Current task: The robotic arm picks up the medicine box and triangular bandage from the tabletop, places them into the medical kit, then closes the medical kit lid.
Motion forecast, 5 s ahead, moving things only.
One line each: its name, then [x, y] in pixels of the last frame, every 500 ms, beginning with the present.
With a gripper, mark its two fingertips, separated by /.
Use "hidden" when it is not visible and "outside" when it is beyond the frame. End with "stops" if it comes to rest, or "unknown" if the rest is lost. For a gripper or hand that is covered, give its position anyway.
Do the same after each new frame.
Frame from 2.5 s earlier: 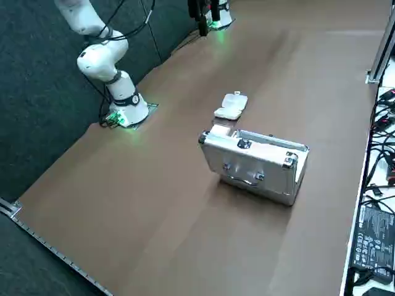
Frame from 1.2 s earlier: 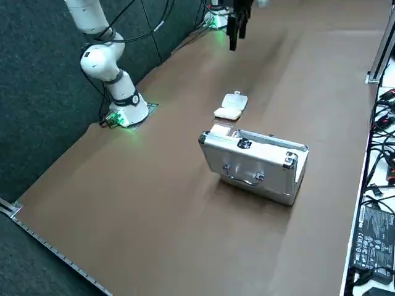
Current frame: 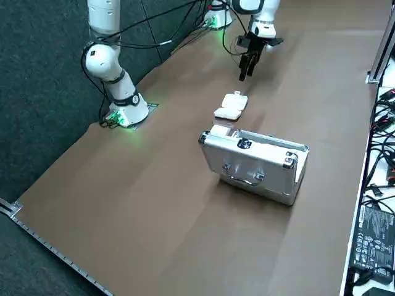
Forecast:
white plastic medicine box: [231, 106] [231, 106] [231, 107] [231, 105] [232, 95] [239, 76] [237, 92] [240, 108] [244, 123] [248, 139] hidden
gripper: [242, 80]/[249, 75] [238, 90]/[245, 88] [235, 97]/[239, 96] [237, 97]/[237, 96] [241, 88]/[242, 88] [249, 66]/[249, 66] [248, 80]/[249, 80] [254, 94]/[254, 94] [255, 115]/[255, 115] [254, 127]/[255, 127] [251, 135]/[251, 135]

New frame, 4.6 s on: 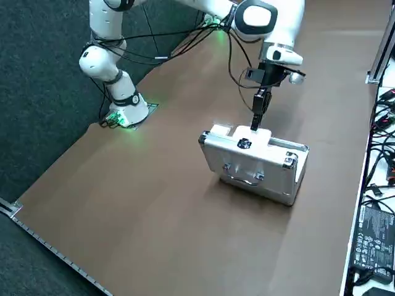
gripper: [254, 128]/[254, 128] [250, 136]/[250, 136] [247, 141]/[248, 141] [246, 143]/[248, 142] [242, 141]/[252, 138] [237, 143]/[250, 137] [240, 138]/[254, 131] [242, 129]/[256, 121] [241, 113]/[251, 105] [238, 110]/[246, 103] [234, 114]/[242, 110]

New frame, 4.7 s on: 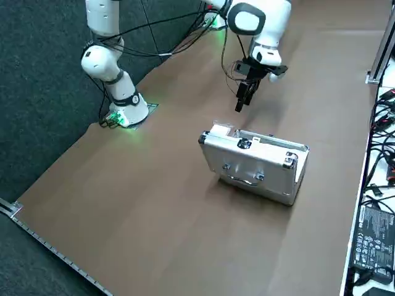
white bandage in clear wrapper: [220, 131] [220, 131] [220, 131] [220, 131] [220, 131] [224, 128] [241, 110] [253, 107] [260, 113] [271, 131] hidden
gripper: [238, 110]/[246, 105] [232, 116]/[239, 113] [228, 125]/[232, 123] [228, 126]/[232, 124] [228, 126]/[229, 126] [233, 119]/[233, 119] [245, 96]/[245, 96] [256, 86]/[256, 86] [264, 90]/[265, 90] [274, 113]/[275, 113] [279, 130]/[280, 130]

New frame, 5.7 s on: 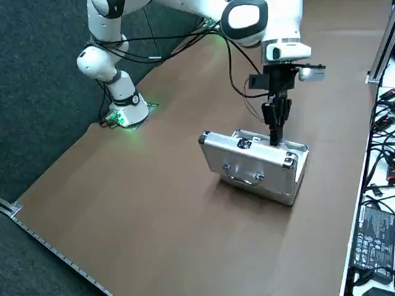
gripper: [274, 141]/[275, 141] [271, 147]/[271, 147] [271, 146]/[272, 146] [271, 146]/[271, 146] [271, 147]/[271, 147] [276, 146]/[276, 146] [280, 141]/[286, 137] [272, 130]/[283, 123] [256, 115]/[267, 106] [234, 130]/[240, 122] [221, 151]/[222, 151]

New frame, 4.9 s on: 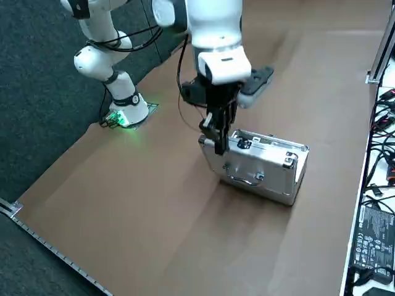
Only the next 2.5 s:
silver medical kit with hinged lid: [254, 166] [259, 164] [263, 163] stops
gripper: [222, 147]/[223, 146] [232, 150]/[232, 150] [252, 130]/[252, 130] [253, 111]/[254, 109] [249, 85]/[256, 72] [237, 54]/[247, 40]

